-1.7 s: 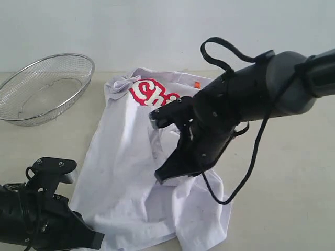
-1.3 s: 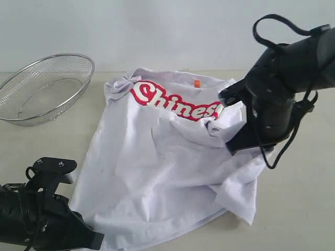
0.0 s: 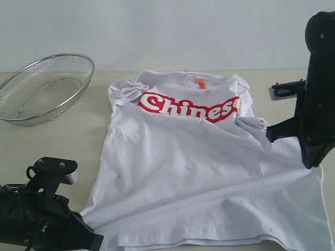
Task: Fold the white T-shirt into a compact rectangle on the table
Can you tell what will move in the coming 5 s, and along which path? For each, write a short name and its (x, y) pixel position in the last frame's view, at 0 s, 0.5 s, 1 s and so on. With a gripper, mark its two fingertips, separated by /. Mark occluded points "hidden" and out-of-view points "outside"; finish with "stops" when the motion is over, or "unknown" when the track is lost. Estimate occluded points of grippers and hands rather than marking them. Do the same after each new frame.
white T-shirt with red lettering: (202, 170) (201, 172) (198, 174) (195, 178) (194, 179) (194, 179) (194, 179) (190, 179) (184, 178) stops
robot's left gripper: (89, 241)/(91, 242) outside outside outside (114, 174)/(115, 174) (116, 97)/(118, 97) (143, 128)/(144, 128) (128, 132)/(129, 132) (115, 133)/(117, 133) stops
robot's right gripper: (304, 167)/(306, 167) (254, 191)/(254, 191) (273, 229)/(274, 229) outside (257, 143)/(257, 143) (288, 74)/(288, 74) (262, 76)/(262, 76) (241, 86)/(257, 85) (238, 100)/(253, 99) (236, 115)/(251, 115) (243, 121)/(243, 121)

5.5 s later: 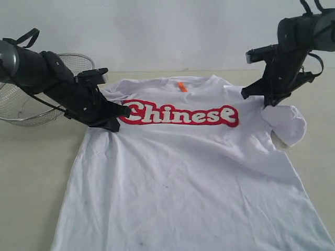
robot's left gripper: (114, 133)/(116, 133) (114, 133)/(116, 133) (114, 133)/(115, 133) (114, 133)/(115, 133) (113, 133)/(115, 133) (113, 133)/(115, 133) (113, 133)/(114, 134) (113, 134)/(114, 134) (113, 134)/(114, 134) (113, 134)/(114, 134) (113, 124)/(114, 125)
robot's right gripper: (269, 105)/(269, 105) (253, 87)/(276, 82) (273, 82)/(281, 80) (327, 96)/(327, 96) (304, 122)/(319, 132) (277, 124)/(293, 138) (289, 126)/(294, 130) (304, 86)/(304, 86) (255, 94)/(255, 94) (225, 120)/(229, 119) (222, 112)/(238, 110)

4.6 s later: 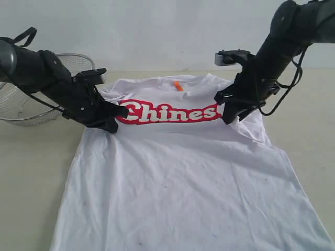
robot's left gripper: (113, 134)/(114, 134) (116, 114)/(117, 114) (161, 86)/(163, 86) (137, 157)/(139, 158) (129, 184)/(131, 184) (141, 122)/(142, 123) (138, 86)/(139, 87) (139, 55)/(140, 55) (149, 61)/(150, 61) (165, 78)/(166, 78) (160, 98)/(161, 98)
robot's right gripper: (221, 122)/(236, 119) (226, 101)/(243, 98) (266, 106)/(266, 106) (238, 181)/(238, 181) (247, 208)/(247, 208) (248, 161)/(248, 161) (246, 125)/(246, 125) (254, 132)/(254, 132) (252, 151)/(252, 151) (251, 187)/(252, 187) (235, 191)/(235, 191)

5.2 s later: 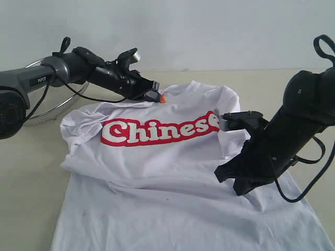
white T-shirt with red lettering: (181, 180) (179, 177) (178, 176) (178, 176) (178, 176) (178, 176) (178, 176) (178, 176) (179, 175) (182, 173) (183, 173)
robot's left gripper: (158, 98)/(159, 98) (149, 91)/(150, 91) (146, 88)/(147, 88) (133, 73)/(134, 73) (120, 71)/(121, 71) (103, 115)/(105, 115) (130, 167)/(132, 167) (130, 168)/(131, 168) (130, 168)/(131, 168) (131, 173)/(133, 173) (137, 178)/(138, 178)
robot's right gripper: (235, 191)/(235, 191) (246, 200)/(246, 200) (255, 210)/(255, 210) (254, 128)/(254, 128) (259, 102)/(259, 102) (246, 116)/(250, 117) (233, 117)/(249, 121) (226, 130)/(241, 138) (230, 122)/(230, 122) (272, 72)/(272, 72) (282, 83)/(285, 83)

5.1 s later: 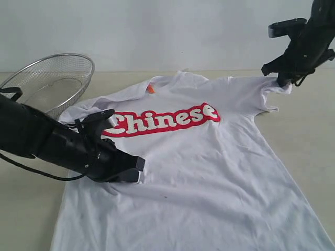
robot's left gripper: (137, 179)/(139, 179) (137, 179)/(139, 179) (130, 170)/(131, 171) (128, 170)/(129, 170) (127, 171)/(128, 172) stops
robot's right gripper: (278, 85)/(291, 81) (273, 86)/(273, 86) (239, 129)/(239, 129) (248, 148)/(248, 148) (257, 147)/(257, 147) (252, 94)/(252, 94) (251, 116)/(251, 116) (244, 116)/(244, 116) (252, 108)/(252, 108) (278, 68)/(278, 68) (312, 100)/(312, 100)

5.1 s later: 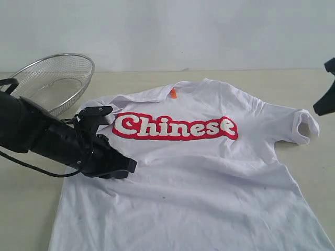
robot's left gripper: (126, 172)/(128, 173) (126, 172)/(128, 173) (127, 173)/(128, 173) (127, 173)/(129, 173) (128, 174)/(129, 174) (128, 174)/(129, 174) (128, 174)/(129, 174) (129, 175)/(131, 176) (129, 175)/(131, 176) (132, 176)/(133, 177) (174, 148)/(176, 148)
robot's right gripper: (314, 112)/(314, 112) (310, 117)/(331, 131) (296, 119)/(310, 134) (309, 112)/(310, 113) (294, 92)/(310, 110) (280, 95)/(291, 107) (278, 102)/(278, 102) (230, 121)/(230, 121) (205, 141)/(222, 136) (253, 87)/(253, 87) (245, 118)/(245, 118)

